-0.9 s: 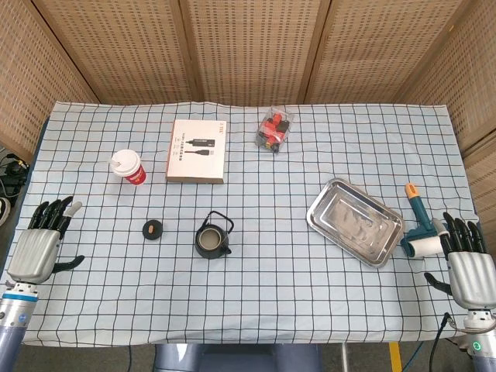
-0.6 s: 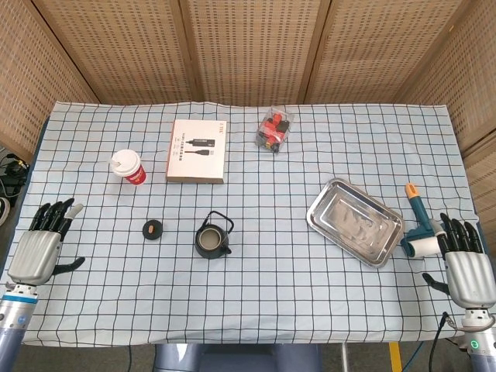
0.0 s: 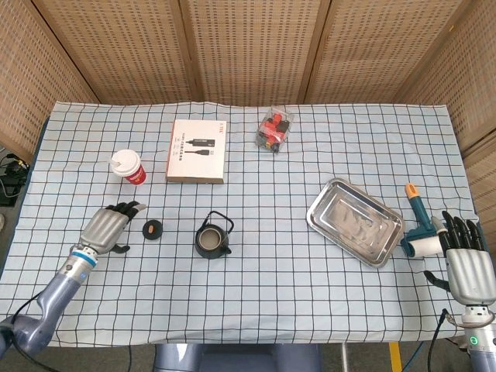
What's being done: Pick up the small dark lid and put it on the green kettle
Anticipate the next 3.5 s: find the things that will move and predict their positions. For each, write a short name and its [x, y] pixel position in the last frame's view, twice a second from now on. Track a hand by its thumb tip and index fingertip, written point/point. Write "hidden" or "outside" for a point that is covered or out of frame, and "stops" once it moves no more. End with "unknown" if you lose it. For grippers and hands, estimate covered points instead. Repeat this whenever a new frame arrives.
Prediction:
small dark round lid: [153, 229] [153, 229] [153, 229] [153, 229] [159, 226] [183, 225] [203, 234] [207, 238]
left hand: [129, 248]/[145, 207] [149, 245]/[166, 213] [150, 243]/[164, 215] [151, 242]/[162, 217] [157, 239]/[166, 216] [179, 238]/[191, 215] [196, 247]/[210, 226] [198, 251]/[212, 232]
right hand: [425, 272]/[433, 218] [428, 271]/[437, 217] [429, 271]/[438, 217] [429, 271]/[439, 217] [429, 270]/[440, 216] [431, 270]/[443, 216] [434, 270]/[446, 215] [435, 270]/[448, 215]

